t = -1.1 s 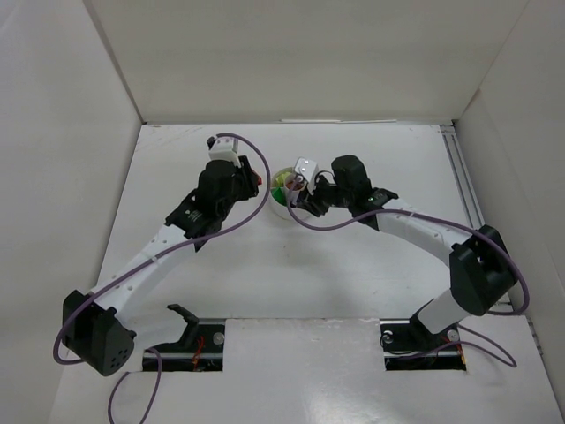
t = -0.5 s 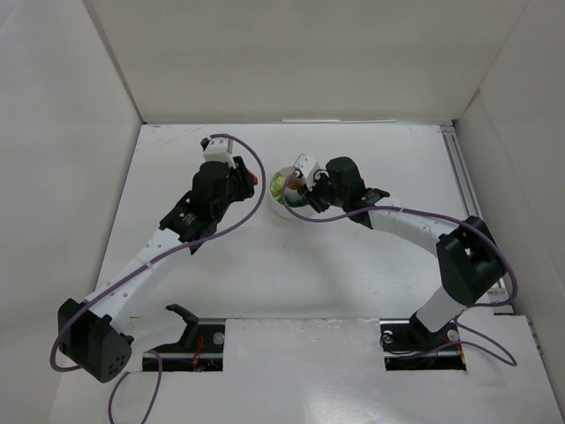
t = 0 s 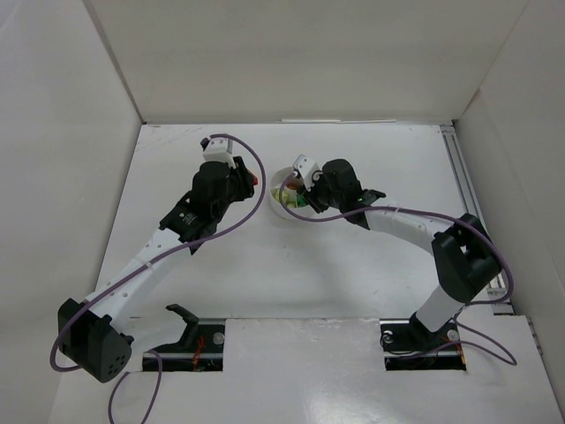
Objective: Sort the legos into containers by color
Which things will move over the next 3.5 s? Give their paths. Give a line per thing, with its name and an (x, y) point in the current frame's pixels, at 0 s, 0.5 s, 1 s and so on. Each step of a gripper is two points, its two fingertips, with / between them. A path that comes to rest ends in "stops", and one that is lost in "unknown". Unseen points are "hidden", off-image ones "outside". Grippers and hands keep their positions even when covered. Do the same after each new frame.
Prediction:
red lego brick: (252, 178) (269, 169) (292, 160) (300, 160) (295, 161) hidden (281, 174) (281, 174)
robot's left gripper: (241, 177)/(251, 176) (256, 170)/(265, 170) (285, 152)/(293, 155) (295, 155)/(302, 157) (287, 155)/(295, 157) (284, 164)/(296, 167) (274, 149)/(300, 155) (261, 149)/(291, 153)
robot's right gripper: (304, 198)/(310, 190) (315, 178)/(322, 170) (329, 179)/(336, 171) (340, 175)/(348, 168) (340, 176)/(348, 169) (338, 181)/(345, 174) (312, 181)/(317, 172) (305, 189)/(316, 170)

